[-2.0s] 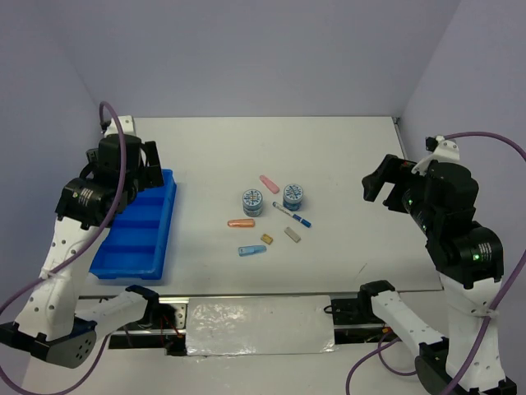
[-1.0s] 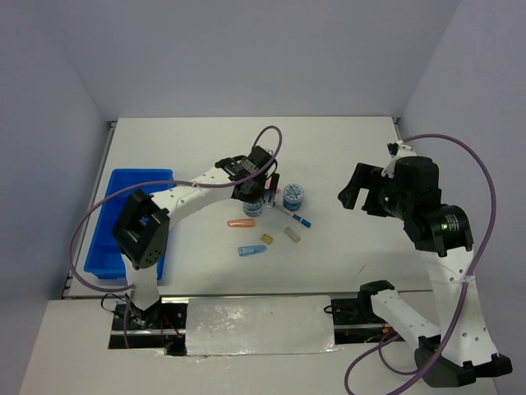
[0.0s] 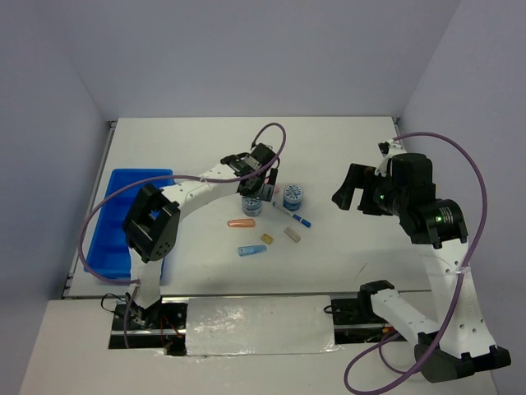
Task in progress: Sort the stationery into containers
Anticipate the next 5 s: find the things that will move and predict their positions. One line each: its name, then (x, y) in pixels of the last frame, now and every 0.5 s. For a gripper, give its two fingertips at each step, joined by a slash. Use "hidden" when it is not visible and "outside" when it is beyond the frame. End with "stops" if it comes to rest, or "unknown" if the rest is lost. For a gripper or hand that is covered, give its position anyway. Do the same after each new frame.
round blue jar with patterned lid: (252, 202) (250, 202) (241, 190) (134, 156) (124, 169) (123, 172) (118, 173) (124, 176) (132, 176) (140, 184) (143, 184)
robot's left gripper: (238, 191)/(263, 197) (240, 195)/(261, 200) (231, 183)/(251, 186) (115, 154)/(135, 142) (112, 172)/(130, 159) (110, 174)/(128, 162) (105, 175)/(122, 162) (114, 177)/(132, 165) (118, 176)/(137, 164) (118, 180)/(141, 166) (200, 144)/(226, 139)

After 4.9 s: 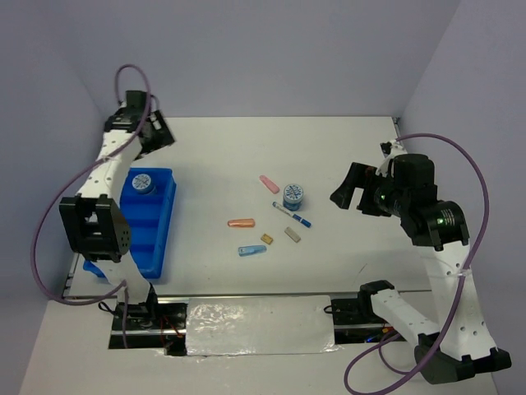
round blue jar with patterned lid: (143, 184) (143, 184) (143, 184) (143, 184) (143, 184) (143, 184) (143, 184) (141, 183) (136, 183) (130, 183) (127, 183)
round blue jar with patterned lid: (293, 197) (293, 197) (293, 197) (293, 197) (298, 193) (222, 144) (159, 156) (152, 179) (151, 181) (146, 181) (144, 181)
robot's left gripper: (145, 155)/(170, 144) (284, 163)/(308, 172) (285, 182)/(308, 192) (280, 190)/(302, 201) (287, 190)/(304, 198) (231, 127)/(252, 125) (145, 160)/(163, 148) (141, 182)/(158, 170) (140, 184)/(157, 172) (135, 184)/(152, 173) (132, 185)/(151, 173)
robot's right gripper: (333, 196)/(360, 201) (345, 196)/(374, 205) (346, 210)/(374, 216) (341, 210)/(369, 215) (341, 210)/(369, 215) (340, 209)/(369, 214) (336, 205)/(364, 210) (335, 204)/(362, 208) stops

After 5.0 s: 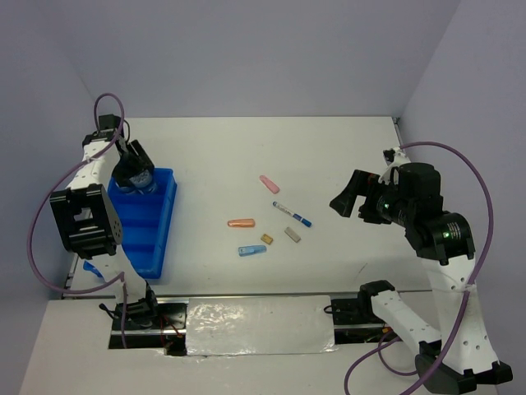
white marker with blue cap: (292, 214) (292, 214) (292, 214) (286, 221) (283, 223) (283, 222) (286, 217) (261, 189) (244, 187) (238, 185) (153, 198)
robot's left gripper: (132, 185)/(151, 173) (137, 156)/(162, 144) (183, 169)/(210, 165) (179, 176)/(207, 176) (179, 178)/(206, 179) (182, 183)/(208, 183) (182, 185)/(209, 185) (210, 170)/(228, 167) (228, 163)/(237, 159) (235, 161)/(237, 160) (128, 188)/(131, 184)
robot's right gripper: (331, 202)/(358, 207) (327, 204)/(352, 209) (309, 215)/(325, 212) (296, 213)/(310, 207) (287, 215)/(301, 210) (278, 221)/(290, 214) (283, 218)/(286, 217) (260, 187)/(263, 186) (239, 188)/(241, 187) (233, 185)/(236, 185) (282, 173)/(302, 180)

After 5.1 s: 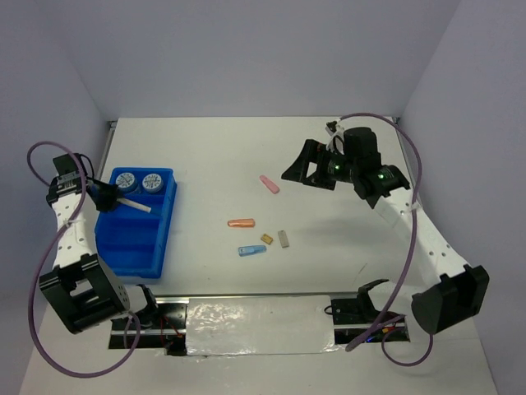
white marker with blue cap: (129, 202) (119, 198) (138, 210) (138, 210) (138, 210) (138, 210) hidden hidden (138, 210) stops
grey rectangular eraser: (284, 239) (284, 239) (284, 239) (284, 239) (285, 238) (279, 229) (262, 210) (250, 197) (219, 187) (134, 221) (131, 229)
robot's left gripper: (120, 200)/(121, 196) (109, 197)/(110, 193) (112, 212)/(118, 188) (126, 167)/(146, 146) (143, 199)/(168, 184) (187, 196)/(210, 186) (234, 197)/(253, 186) (247, 191)/(253, 188) (226, 181)/(226, 181) (123, 221)/(123, 221) (120, 228)/(125, 217)
robot's right gripper: (284, 176)/(304, 181) (290, 195)/(311, 197) (289, 201)/(311, 200) (281, 229)/(300, 225) (279, 242)/(291, 238) (270, 223)/(275, 222) (251, 197)/(256, 196) (247, 198)/(252, 197) (245, 190)/(268, 186) (276, 198)/(300, 198) (276, 205)/(299, 202)

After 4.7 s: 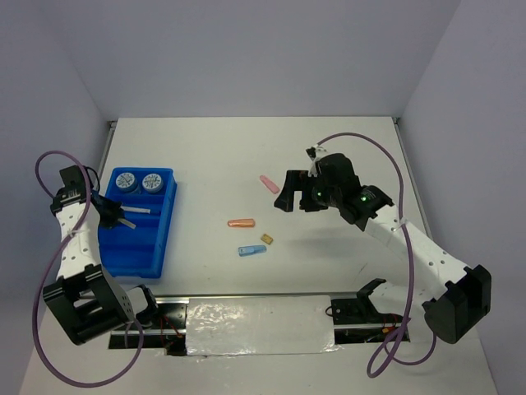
grey rectangular eraser: (127, 223) (134, 232) (138, 237) stops
small tan eraser: (266, 239) (266, 239) (266, 239) (266, 239) hidden (235, 194) (237, 193) (242, 190) hidden hidden (186, 180)
robot's left gripper: (120, 220)/(121, 218) (116, 231)/(127, 211) (104, 197)/(122, 172) (132, 190)/(154, 173) (146, 194)/(167, 179) (219, 196)/(237, 182) (240, 193)/(251, 184) (241, 190)/(252, 181) (245, 185)/(253, 179) (249, 182)/(250, 181) (174, 177)/(175, 176)
robot's right gripper: (276, 203)/(299, 202) (274, 208)/(298, 205) (266, 231)/(281, 225) (266, 242)/(276, 236) (268, 239)/(272, 236) (236, 198)/(240, 195) (237, 200)/(241, 198) (243, 196)/(248, 194) (246, 188)/(251, 187) (246, 188)/(251, 186) (255, 185)/(278, 183)

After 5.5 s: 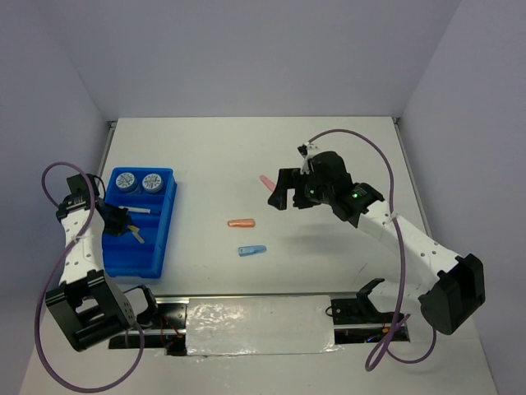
small tan eraser: (132, 228) (153, 231) stops
light blue mini highlighter: (251, 250) (251, 250) (251, 250) (250, 251) (233, 239) (211, 209) (203, 206) (160, 218) (144, 235) (127, 252) (120, 262)
robot's left gripper: (129, 227)/(129, 225) (124, 236)/(132, 217) (135, 210)/(154, 189) (151, 214)/(172, 196) (185, 204)/(202, 188) (204, 206)/(216, 191) (206, 200)/(209, 197) (137, 227)/(140, 223) (116, 254)/(119, 249) (114, 261)/(126, 240) (110, 252)/(127, 225)
robot's right gripper: (269, 201)/(293, 198) (265, 216)/(288, 207) (257, 263)/(268, 242) (252, 250)/(255, 244) (235, 248)/(239, 243) (213, 214)/(218, 210) (212, 208)/(217, 204) (242, 198)/(264, 190) (250, 212)/(271, 203) (233, 200)/(253, 189) (240, 225)/(253, 207)

